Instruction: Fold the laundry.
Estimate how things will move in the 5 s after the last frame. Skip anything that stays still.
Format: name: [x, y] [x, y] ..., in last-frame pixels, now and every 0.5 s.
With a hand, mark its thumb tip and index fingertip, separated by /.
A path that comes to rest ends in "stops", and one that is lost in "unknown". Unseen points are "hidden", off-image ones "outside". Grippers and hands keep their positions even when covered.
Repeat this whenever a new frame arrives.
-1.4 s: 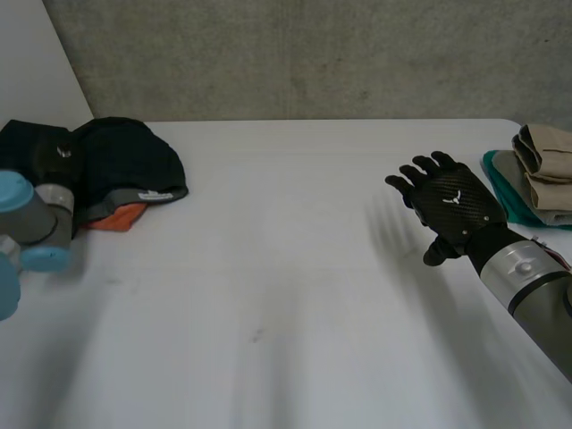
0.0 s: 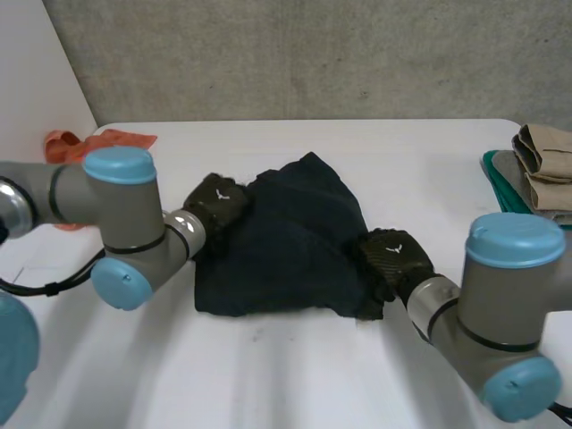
dark navy shorts: [288, 246] [307, 244] [326, 243] [337, 243] [351, 128] [330, 135] [327, 243] [338, 185] [322, 84] [321, 230] [331, 301]
left robot hand: [243, 225]/[254, 198] [234, 246]/[246, 197] [225, 266]/[237, 196] [227, 274]/[238, 227] outside [202, 231]/[213, 198] [221, 259]/[231, 231] [240, 288]/[249, 264] outside [224, 289]/[231, 261] [229, 332]/[249, 295]
right robot hand: [379, 295]/[357, 259] [400, 268]/[373, 213] [420, 241]/[389, 166] [414, 223]/[388, 167] outside [398, 223]/[376, 194] [414, 272]/[394, 245] [430, 320]/[412, 297] outside [409, 270]/[390, 243] [432, 364]/[412, 337]

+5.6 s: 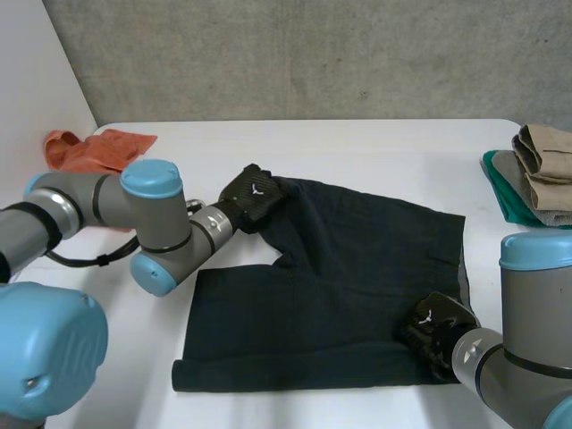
dark navy shorts: [326, 294] [322, 287] [314, 287] [309, 280] [307, 279] [319, 300] [330, 311] [340, 285] [350, 259] [391, 257] [344, 261]
left robot hand: [255, 229]/[282, 197] [229, 223]/[244, 197] [222, 232]/[235, 205] [218, 228]/[232, 200] [216, 244]/[229, 216] [218, 340]/[231, 314] [223, 403]/[237, 375] [240, 334]/[261, 291] [256, 265]/[284, 206] [265, 232]/[293, 146] [260, 209]/[282, 117]
right robot hand: [421, 360]/[401, 333] [419, 358]/[398, 332] [423, 354]/[403, 325] [420, 353]/[400, 325] [420, 357]/[400, 330] [432, 383]/[413, 356] [445, 394]/[426, 367] [457, 347]/[439, 320] [469, 300]/[452, 273] [527, 255]/[508, 223] [308, 290]/[264, 235]

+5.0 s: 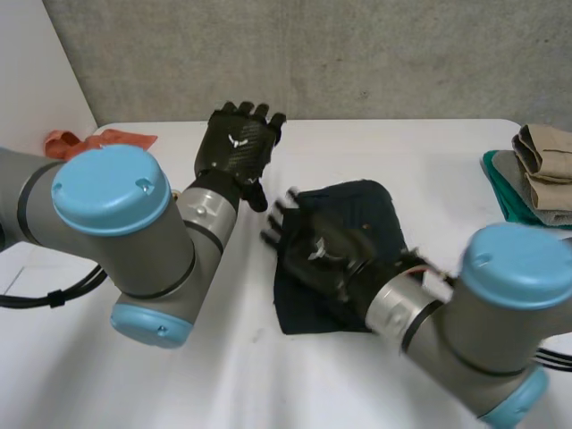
dark navy shorts: [344, 261] [349, 266] [345, 266] [340, 262] [335, 256] [370, 209] [498, 164] [548, 146] stops
orange towel: [102, 181] [102, 181] [102, 181] [102, 181] [102, 181] [102, 181] [102, 181] [102, 181] [117, 174] [156, 158] [194, 141]
left robot hand: [260, 209]/[282, 117] [366, 231]/[397, 168] [329, 240]/[348, 196] [323, 248]/[357, 190] [337, 257]/[405, 162] [343, 248]/[426, 136] [344, 232]/[429, 111] [351, 216]/[437, 86] [337, 195]/[414, 71] [289, 166]/[339, 76] [241, 137]/[265, 80]
right robot hand: [308, 290]/[264, 235] [447, 240]/[437, 154] [419, 266]/[401, 192] [388, 269]/[373, 209] [356, 257]/[351, 213] [350, 223]/[347, 186] outside outside outside outside outside

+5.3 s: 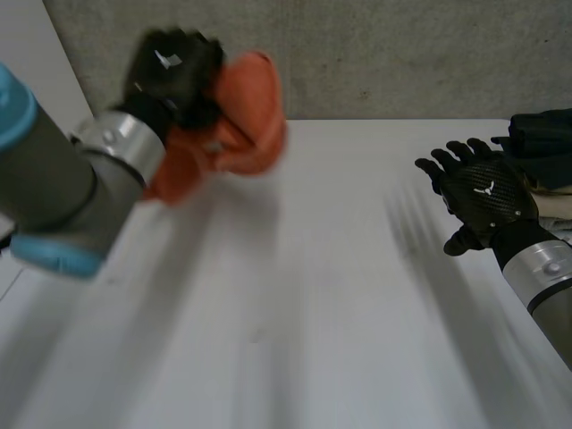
orange towel: [217, 131] [281, 242] [306, 286] [311, 247] [332, 192] [347, 232] [359, 223] [344, 250] [329, 276] [328, 282] [277, 244]
left robot hand: [213, 120]/[220, 82] [224, 229]/[248, 152] [238, 276]/[264, 203] [241, 202]/[260, 158] [215, 98]/[228, 69] [224, 241]/[244, 162] [271, 271]/[276, 196] [231, 280]/[241, 220] [191, 289]/[206, 245] [180, 290]/[197, 248] [125, 214]/[137, 178]
right robot hand: [448, 250]/[416, 163] [448, 296]/[406, 209] [416, 325]/[381, 245] [397, 262]/[377, 206] [401, 170]/[381, 135] [368, 260]/[343, 222] [349, 214]/[316, 164] [367, 247]/[322, 194] [385, 280]/[329, 223] [325, 285]/[283, 249] [417, 209]/[383, 174]

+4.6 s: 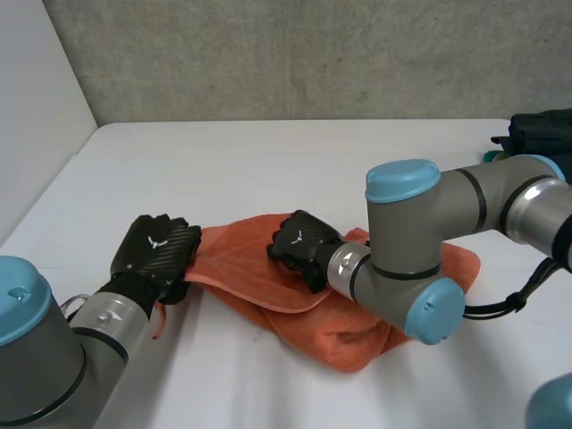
orange towel: [328, 282] [264, 234] [304, 109] [286, 145] [286, 223] [308, 273] [331, 277] [339, 275] [331, 260] [320, 242] [314, 232]
left robot hand: [180, 290]/[197, 248] [112, 195]/[122, 161] [119, 20]/[127, 0] [136, 158]/[146, 128] [122, 248]/[139, 217] [111, 333]/[136, 297] [148, 272]/[169, 243] [162, 251]/[183, 223] [143, 243]/[165, 212] [118, 234]/[139, 199] [122, 238]/[141, 205]
right robot hand: [309, 284]/[272, 254] [444, 190]/[410, 154] [468, 16]/[458, 0] [457, 177]/[441, 146] [464, 267]/[445, 233] [535, 330]/[499, 294] [520, 269]/[497, 236] [519, 250]/[500, 180] [540, 232]/[522, 174] [564, 208]/[547, 179] [538, 217]/[521, 193]

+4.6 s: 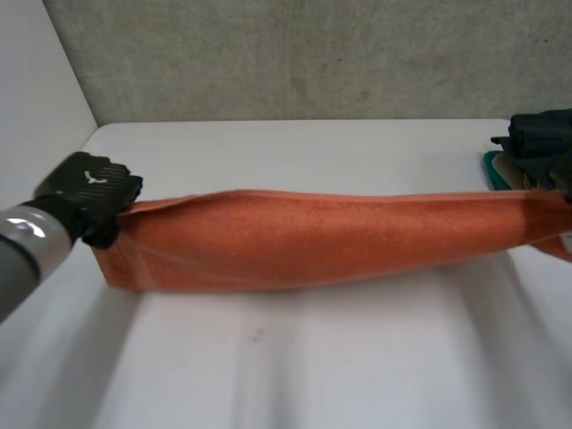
orange towel: [317, 239] [313, 231] [309, 223] [305, 222] [304, 250] [305, 255] [326, 258] [360, 263] [348, 266] [301, 264] [310, 271]
left robot hand: [113, 232]/[134, 197] [124, 240]/[143, 207] [136, 247]/[151, 216] [143, 253]/[157, 224] [133, 251]/[149, 221] [143, 232]/[159, 172] [149, 229]/[166, 151] [149, 237]/[168, 156] [148, 241]/[168, 156] [165, 245]/[188, 157] [195, 237]/[220, 147]
right robot hand: [569, 204]/[552, 181] [531, 221]/[513, 196] [492, 238]/[474, 212] [462, 246]/[445, 220] [467, 218]/[452, 192] [479, 205]/[457, 150] outside outside [431, 232]/[406, 195] [304, 296]/[285, 270] [393, 286]/[365, 239]

